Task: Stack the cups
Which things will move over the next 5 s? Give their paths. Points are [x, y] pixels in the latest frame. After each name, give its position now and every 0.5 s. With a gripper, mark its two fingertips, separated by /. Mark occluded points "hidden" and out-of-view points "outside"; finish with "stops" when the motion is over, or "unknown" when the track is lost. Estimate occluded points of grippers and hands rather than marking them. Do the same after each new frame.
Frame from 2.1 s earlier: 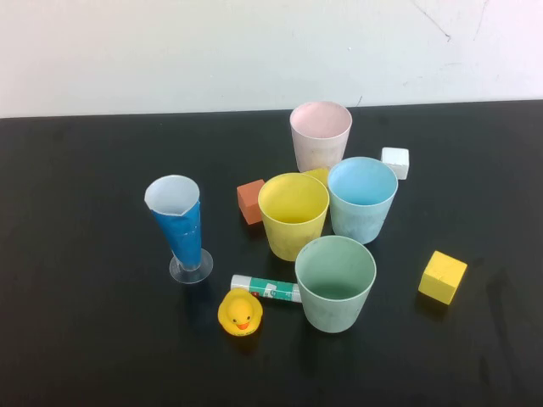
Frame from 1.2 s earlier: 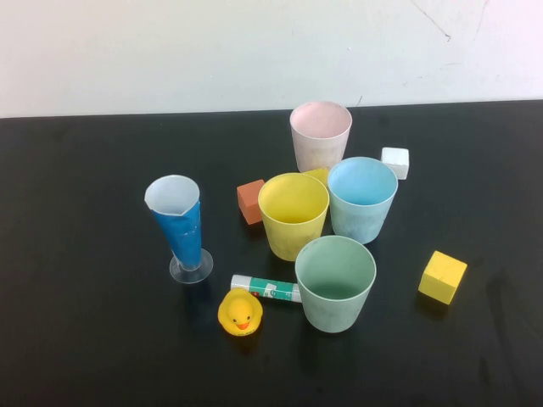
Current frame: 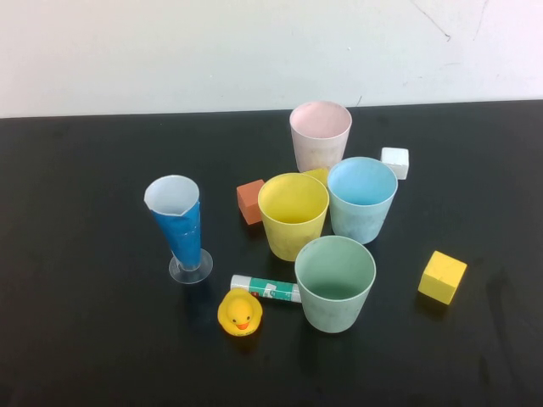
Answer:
yellow cup: [294, 215] [294, 215] [294, 215] [294, 215] [294, 215] [294, 215] [294, 211] [303, 217] [317, 240] [331, 263] [337, 272]
robot's left gripper: [25, 379]/[25, 379] [52, 389]/[52, 389] [25, 290]/[25, 290] [134, 186]/[134, 186] [252, 188]/[261, 193] [270, 199]/[305, 212] [291, 227]/[294, 228] [297, 136]/[299, 136] [317, 232]/[319, 233] [310, 233]/[334, 248] [276, 160]/[276, 160]

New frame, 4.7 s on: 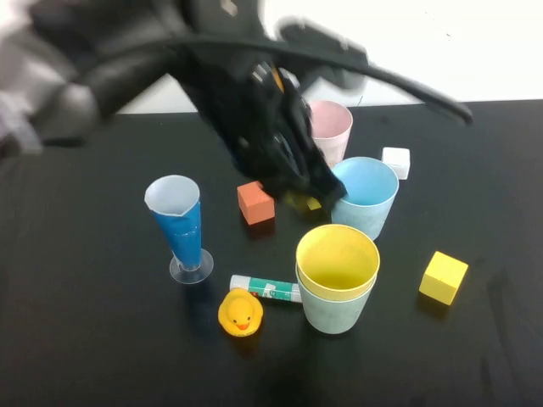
pink cup: [321, 138] [321, 138] [321, 138] [321, 138] [321, 138] [329, 138] [350, 91] [368, 74] [371, 155] [361, 185] [376, 179]
light blue cup: [361, 199] [361, 199] [361, 199] [361, 199] [361, 199] [361, 199] [361, 199] [361, 199] [361, 199] [361, 199] [370, 191]
robot's left gripper: [306, 200]/[315, 206] [236, 215]/[237, 216] [158, 372]/[158, 372] [142, 371]/[143, 371] [141, 377]/[141, 377] [138, 385]/[139, 385] [137, 388]/[137, 388] [132, 383]/[132, 383] [122, 385]/[122, 385] [121, 379]/[122, 379] [121, 380]/[121, 380]
robot's right gripper: outside outside outside [465, 94]/[466, 92] [351, 97]/[365, 77] [330, 127]/[349, 111] [330, 81]/[332, 80] [371, 57]/[373, 56] [372, 144]/[373, 143] [365, 160]/[378, 142] [365, 185]/[368, 181]

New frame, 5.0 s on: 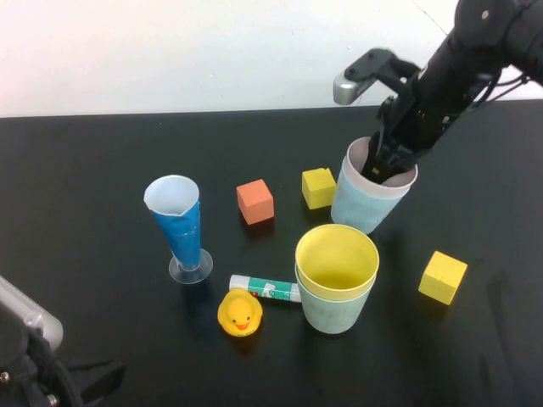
pink cup: [376, 179] [380, 196] [381, 212] [367, 230] [343, 254] stops
light blue cup: [370, 191] [371, 208] [370, 225] [359, 241] [341, 265] stops
robot's left gripper: [121, 380]/[121, 380] [119, 384]/[119, 385] [121, 405]/[121, 405] outside outside outside outside stops
robot's right gripper: [365, 185]/[368, 181] [395, 73]/[398, 67] [355, 207]/[357, 201] [347, 222]/[351, 210] [360, 192]/[364, 177] [478, 250]/[478, 249] outside outside outside outside outside

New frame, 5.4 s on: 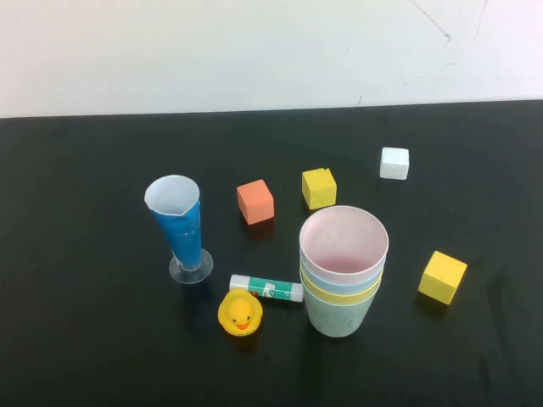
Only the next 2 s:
robot's left gripper: outside outside [27, 405]/[27, 405] outside outside

